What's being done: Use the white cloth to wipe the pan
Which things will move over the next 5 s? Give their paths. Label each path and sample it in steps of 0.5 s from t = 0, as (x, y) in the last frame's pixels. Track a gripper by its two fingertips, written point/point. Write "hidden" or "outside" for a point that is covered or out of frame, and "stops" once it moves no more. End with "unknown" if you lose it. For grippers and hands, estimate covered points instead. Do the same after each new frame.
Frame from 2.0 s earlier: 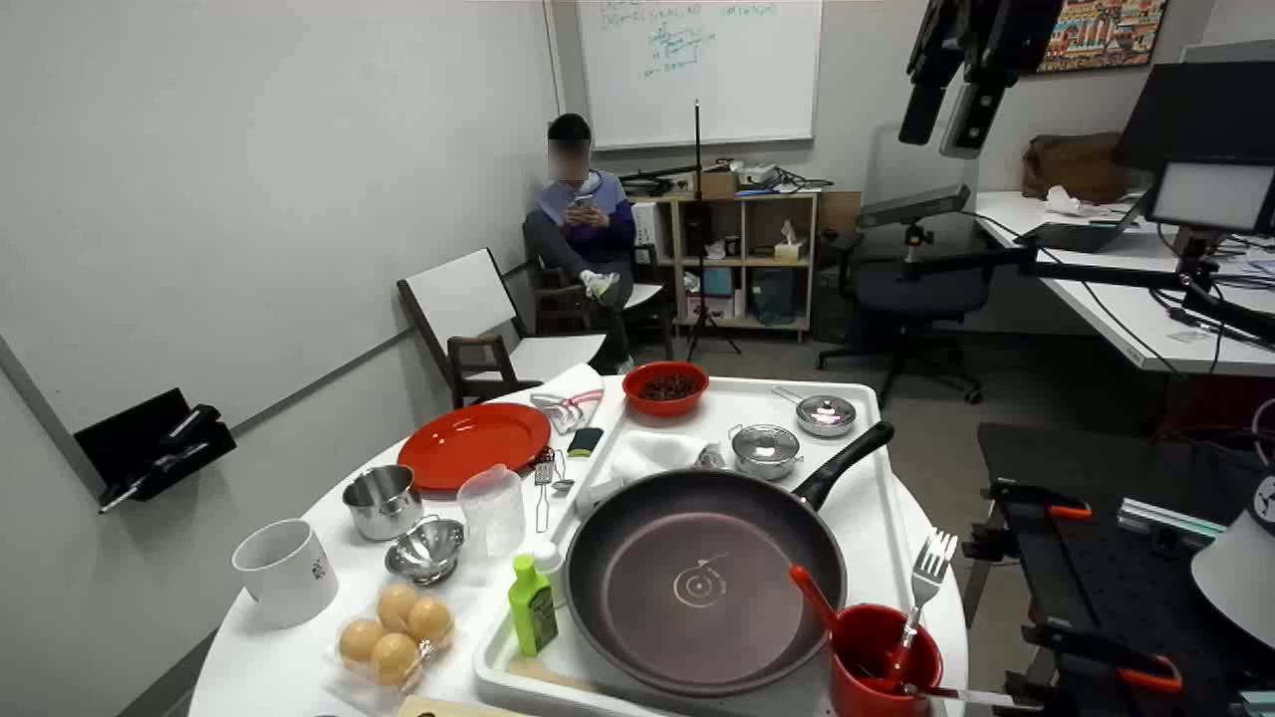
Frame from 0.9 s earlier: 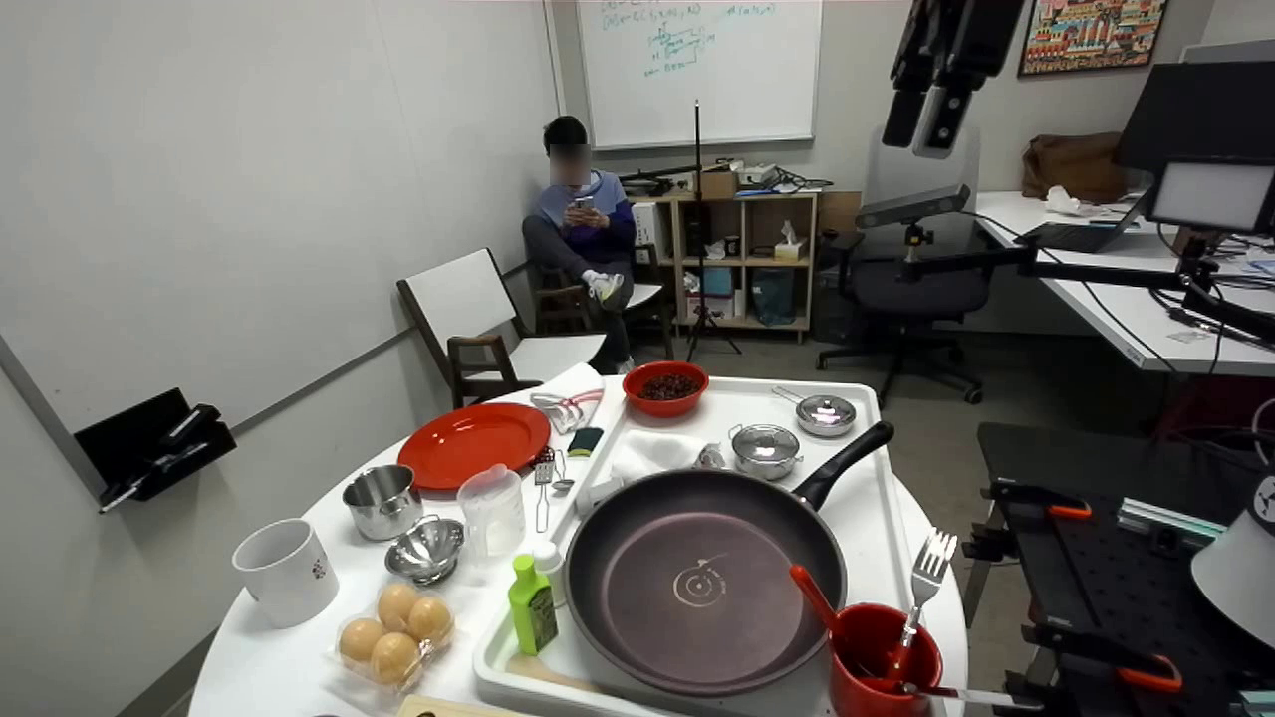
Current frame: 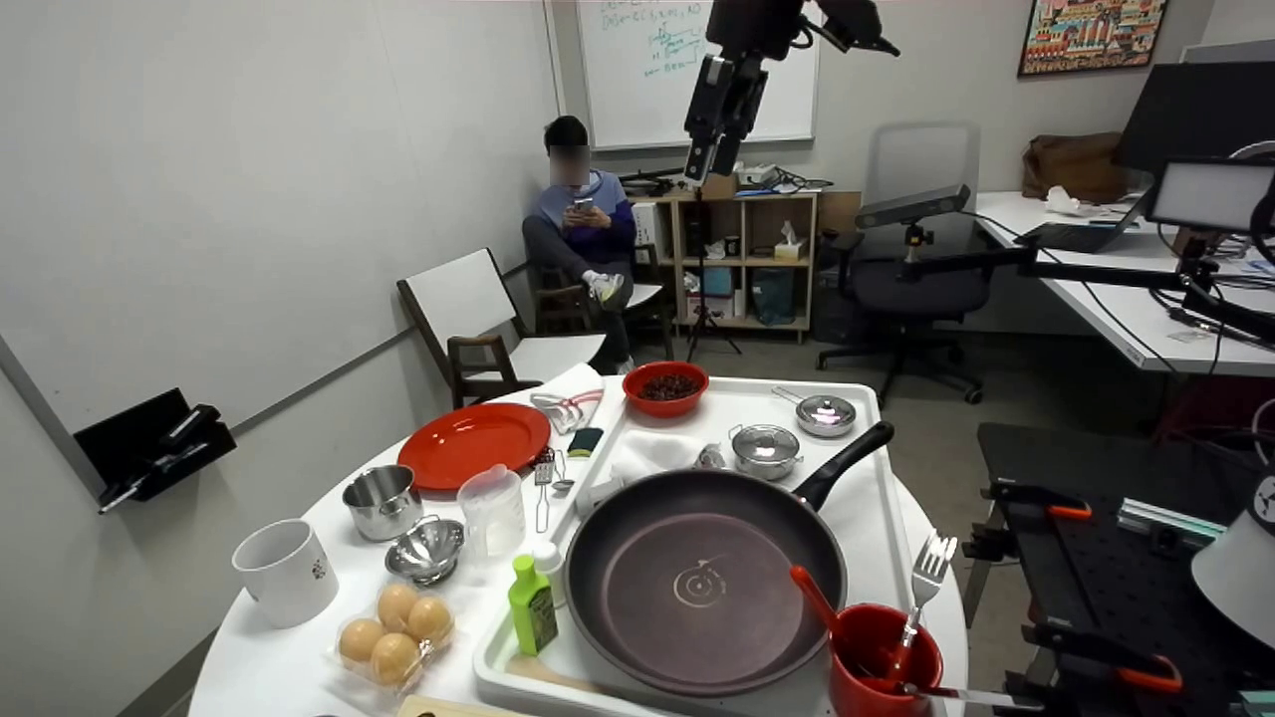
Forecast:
gripper: (719, 174)/(692, 185) (705, 199)/(672, 211) (700, 204)/(661, 216) (707, 228)/(676, 244) (698, 279)/(675, 303) (677, 312)/(657, 342) (667, 337)/(648, 372) (670, 341)/(651, 375) (680, 391)/(666, 430) (692, 408)/(678, 446) (684, 410)/(668, 448)

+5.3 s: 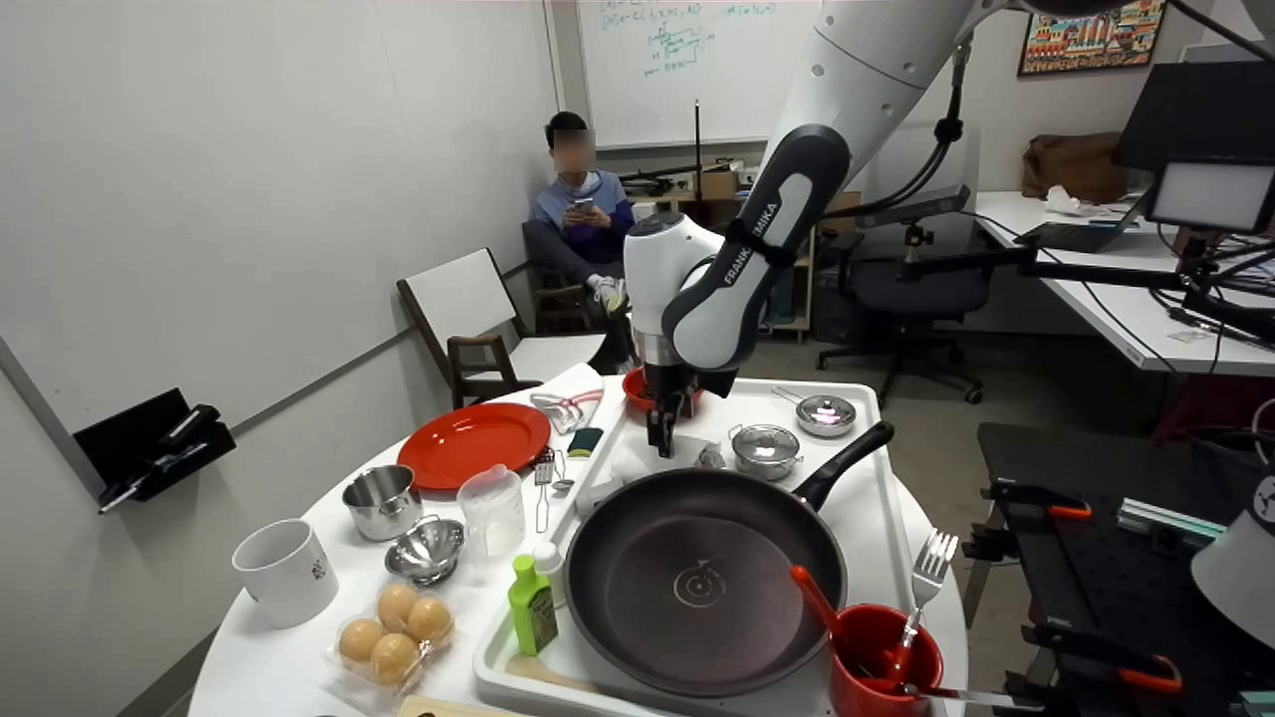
white cloth: (655, 464) (655, 464) (653, 464) (640, 455) (630, 430) (637, 441) (660, 497) (661, 521) (662, 544) (665, 562) (665, 587)
gripper: (685, 416)/(668, 453) (680, 444)/(667, 471) (669, 456)/(665, 463) (655, 449)/(652, 455) (637, 423)/(634, 429) (642, 434)/(639, 440) (669, 496)/(668, 504) (668, 533)/(667, 542) (666, 548)/(666, 558) (667, 546)/(667, 556) (666, 572)/(666, 582)

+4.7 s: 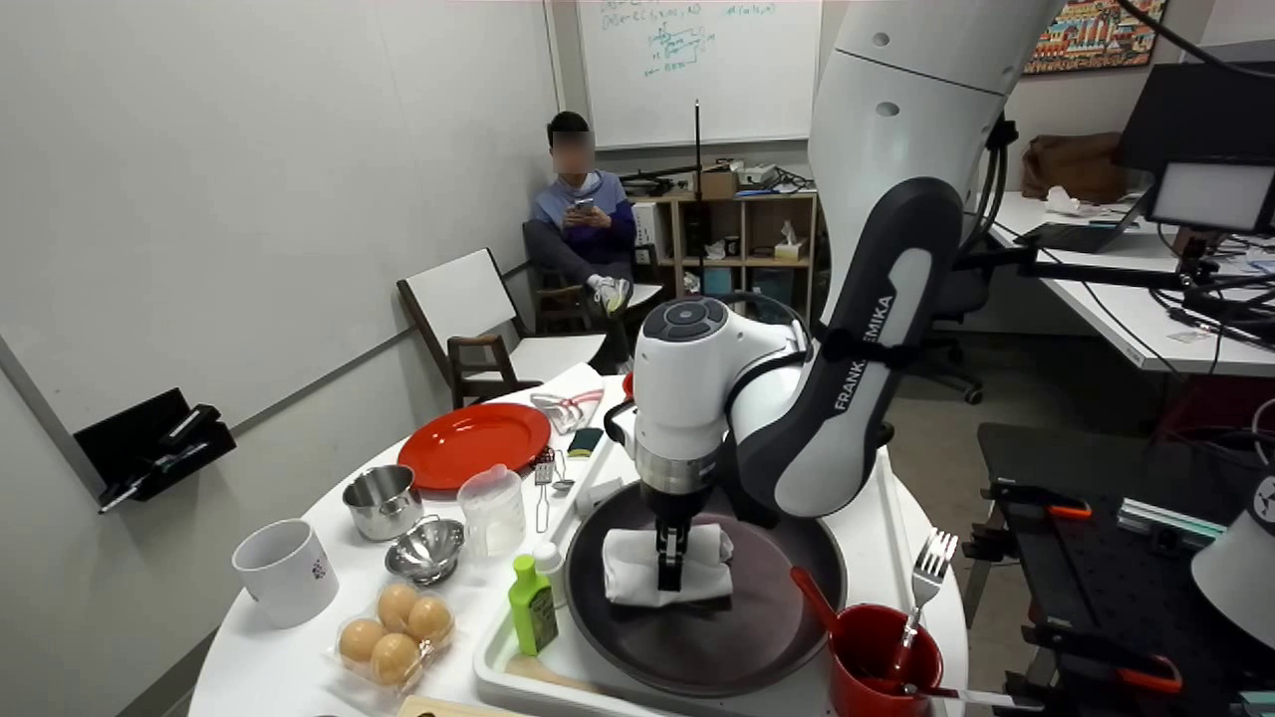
white cloth: (667, 566) (664, 605) (673, 629) (685, 592) (695, 597) (705, 604) (715, 611) (708, 596) (700, 580) (690, 545) (666, 542)
gripper: (669, 555)/(668, 564) (664, 593)/(664, 604) (671, 621)/(673, 633) (683, 586)/(684, 597) (690, 544)/(691, 554) (700, 550)/(701, 560) (711, 603)/(715, 615) (710, 618)/(713, 630) (698, 582)/(699, 586) (690, 544)/(691, 549) (668, 538)/(669, 542)

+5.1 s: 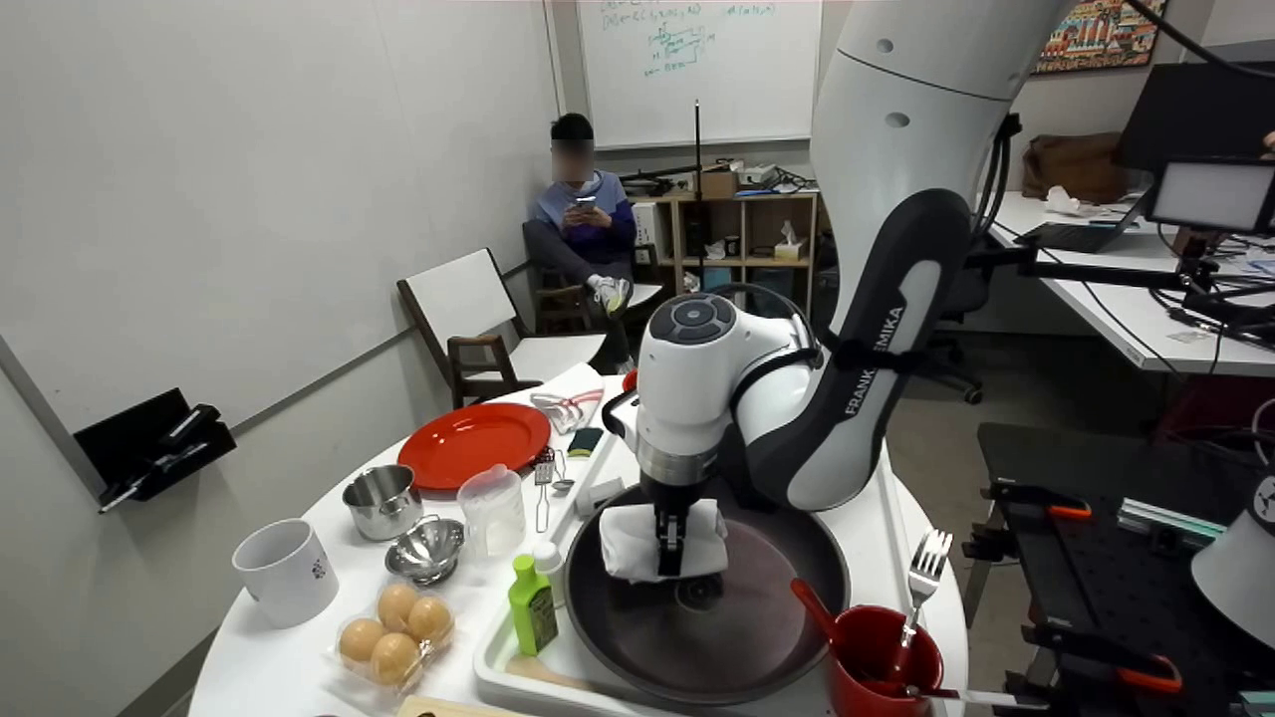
white cloth: (663, 542) (645, 562) (641, 593) (659, 624) (710, 626) (729, 585) (733, 539) (732, 533) (729, 555) (723, 598) (713, 630)
gripper: (663, 538)/(664, 543) (643, 556)/(644, 561) (640, 589)/(640, 594) (651, 624)/(652, 630) (704, 626)/(706, 631) (734, 592)/(736, 597) (728, 535)/(729, 539) (728, 524)/(729, 529) (725, 555)/(726, 560) (723, 599)/(724, 604) (703, 626)/(705, 632)

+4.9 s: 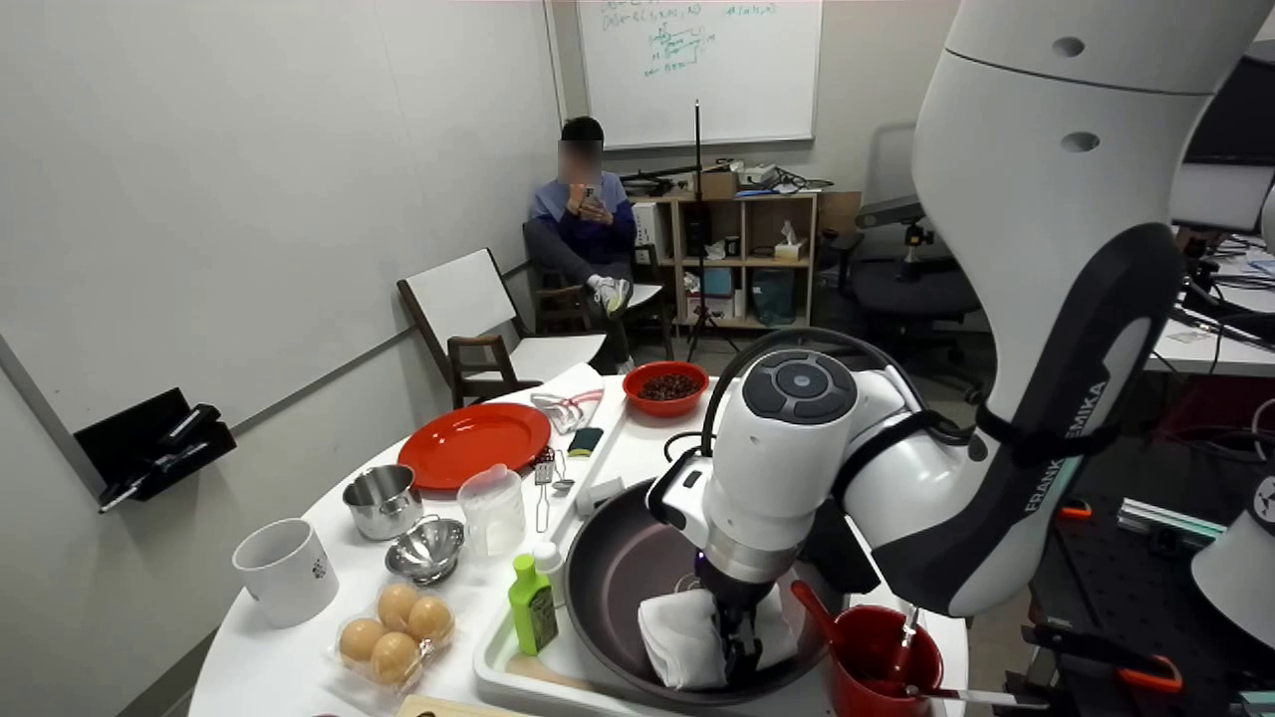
white cloth: (717, 635) (683, 593) (660, 555) (670, 528) (677, 513) (678, 553) (679, 593) (681, 613) (688, 571) (677, 525) (654, 491)
gripper: (709, 625)/(711, 631) (660, 597)/(661, 602) (658, 548)/(659, 553) (668, 525)/(669, 530) (677, 500)/(677, 503) (676, 532)/(676, 536) (676, 589)/(677, 594) (677, 613)/(678, 618) (685, 569)/(685, 574) (696, 530)/(696, 534) (662, 507)/(662, 511)

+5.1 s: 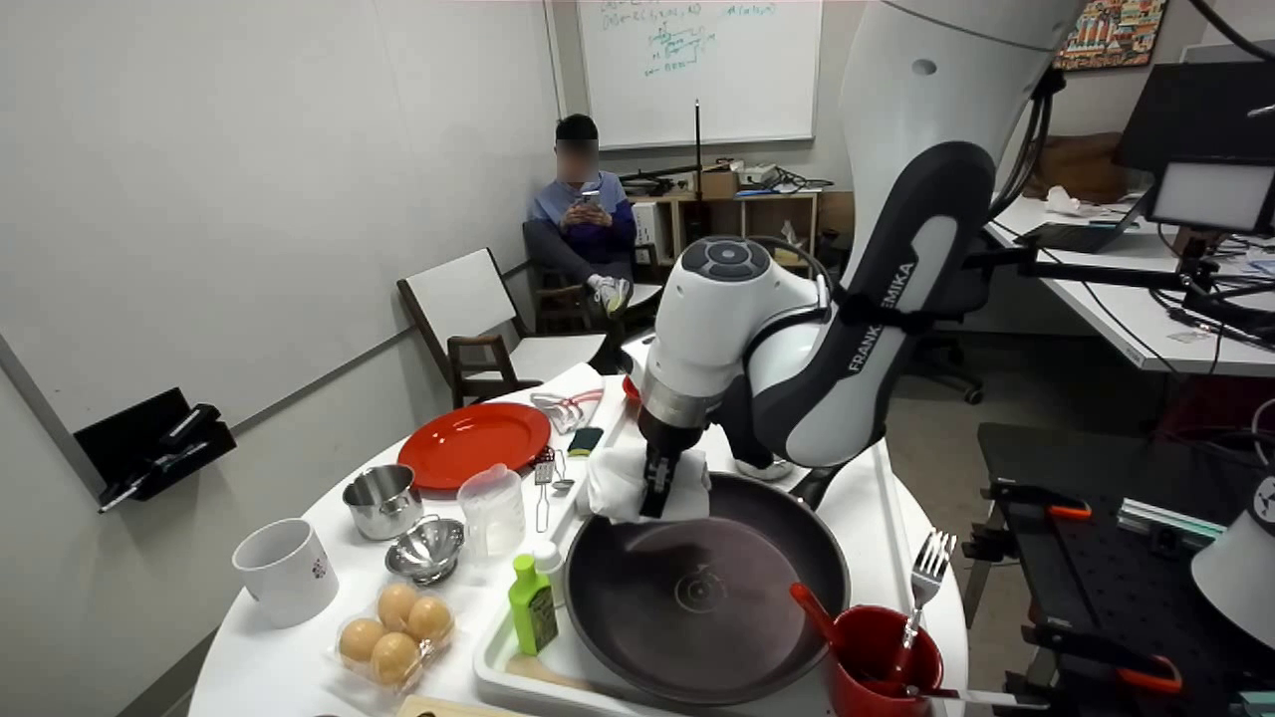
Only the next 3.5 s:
white cloth: (647, 482) (644, 396) (649, 398) (656, 407) (661, 416) (656, 432) (652, 448) (649, 456)
gripper: (647, 485)/(647, 489) (639, 398)/(638, 401) (669, 378)/(668, 381) (679, 411)/(678, 414) (668, 416)/(665, 419) (674, 404)/(657, 429) (673, 407)/(647, 449) (654, 431)/(636, 482)

